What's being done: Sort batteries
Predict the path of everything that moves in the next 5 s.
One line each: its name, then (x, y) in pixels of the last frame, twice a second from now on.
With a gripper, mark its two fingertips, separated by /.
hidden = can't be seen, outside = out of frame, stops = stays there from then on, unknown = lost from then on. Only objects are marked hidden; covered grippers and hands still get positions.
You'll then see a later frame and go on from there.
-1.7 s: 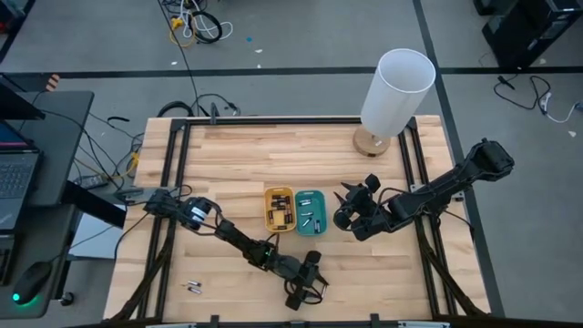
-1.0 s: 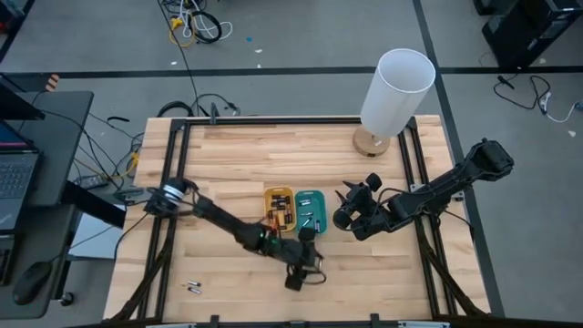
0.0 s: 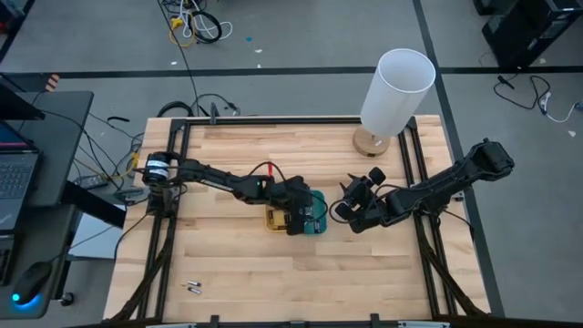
robot's left gripper: (313, 204)/(313, 218) (304, 200)/(305, 218) (286, 203)/(287, 222) (237, 237)/(237, 255) (206, 279)/(207, 295) (197, 282)/(196, 297) (196, 279)/(194, 294) (197, 276)/(194, 286) (207, 269)/(206, 275) (227, 246)/(228, 251) (234, 230)/(234, 233)

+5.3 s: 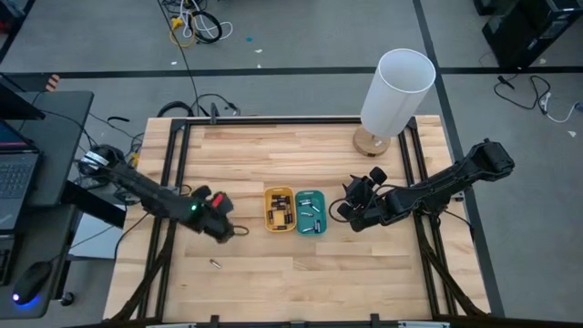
robot's left gripper: (222, 209)/(226, 215) (216, 191)/(223, 201) (227, 190)/(227, 191) (249, 183)/(250, 183) (232, 193)/(236, 198) (216, 207)/(223, 214) (193, 199)/(204, 210) (191, 204)/(203, 212) (187, 194)/(200, 201) (186, 196)/(196, 200) (183, 189)/(187, 192)

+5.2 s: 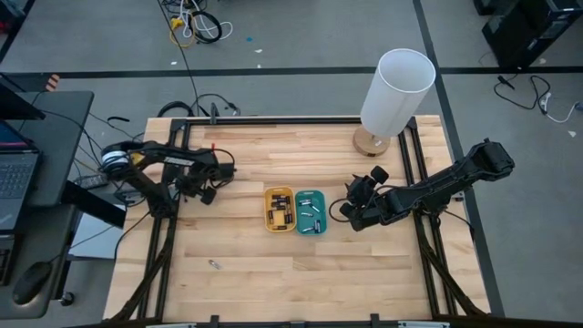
silver battery: hidden hidden (199, 204) (208, 212) (215, 220) (210, 221) (210, 225) hidden hidden hidden hidden
robot's left gripper: (182, 192)/(183, 192) (182, 197)/(183, 197) (192, 190)/(193, 190) (214, 203)/(215, 204) (218, 215)/(226, 221) (213, 220)/(220, 226) (216, 222)/(218, 225) (220, 212)/(226, 222) (219, 213)/(222, 219) (234, 208)/(236, 209) (299, 194)/(300, 195)

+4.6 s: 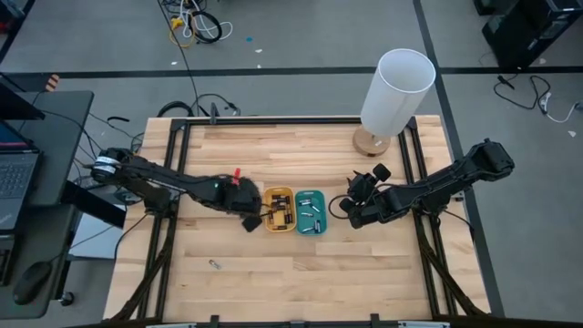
robot's left gripper: (246, 204)/(247, 206) (306, 197)/(307, 199) (312, 205)/(313, 209) (290, 217)/(290, 226) (223, 258)/(220, 268) (217, 259)/(213, 268) (217, 266)/(215, 273) (223, 263)/(223, 265) (256, 237)/(256, 240) (315, 213)/(315, 216) (318, 204)/(319, 209)

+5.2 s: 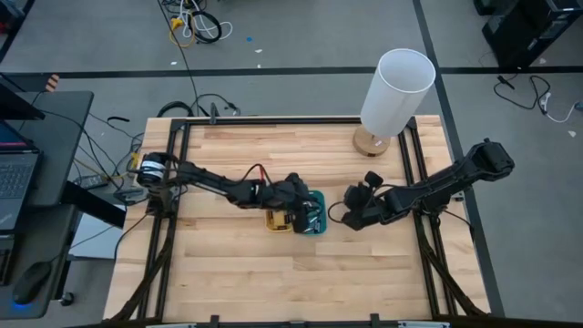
silver battery: hidden hidden (305, 213) (304, 209) (304, 205) (306, 201) stops
robot's left gripper: (317, 199)/(319, 207) (307, 195)/(309, 205) (280, 194)/(283, 203) (275, 196)/(279, 205) (275, 197)/(278, 205) (272, 194)/(276, 203) (275, 196)/(277, 206) (252, 194)/(252, 205) (245, 188)/(246, 200) (244, 184)/(245, 195) (234, 182)/(236, 192)
robot's right gripper: (346, 195)/(349, 189) (338, 230)/(338, 226) (328, 245)/(328, 245) (318, 241)/(318, 241) (314, 231)/(314, 230) (318, 247)/(318, 246) (316, 242)/(316, 242) (333, 206)/(333, 206) (356, 193)/(356, 193) (369, 195)/(369, 195) (368, 196)/(368, 196)

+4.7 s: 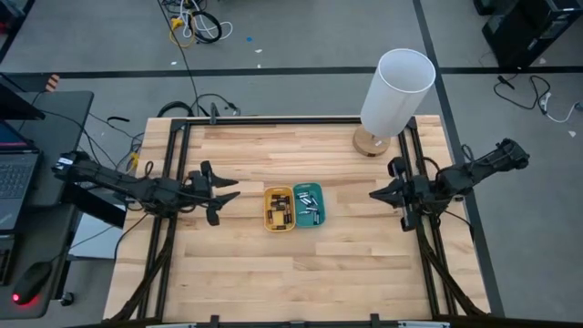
robot's left gripper: (240, 183)/(241, 193) (235, 180)/(237, 190) (237, 178)/(238, 188) (236, 182)/(238, 192) (233, 182)/(235, 191) (228, 181)/(228, 190) (228, 180)/(228, 189) (227, 179)/(228, 188) (227, 179)/(228, 188) (227, 181)/(227, 181) (226, 179)/(226, 179)
robot's right gripper: (370, 195)/(370, 195) (370, 191)/(370, 191) (370, 189)/(370, 189) (379, 186)/(379, 186) (372, 186)/(372, 186) (372, 186)/(372, 186) (368, 190)/(368, 190) (370, 190)/(370, 190) (367, 186)/(367, 186) stops

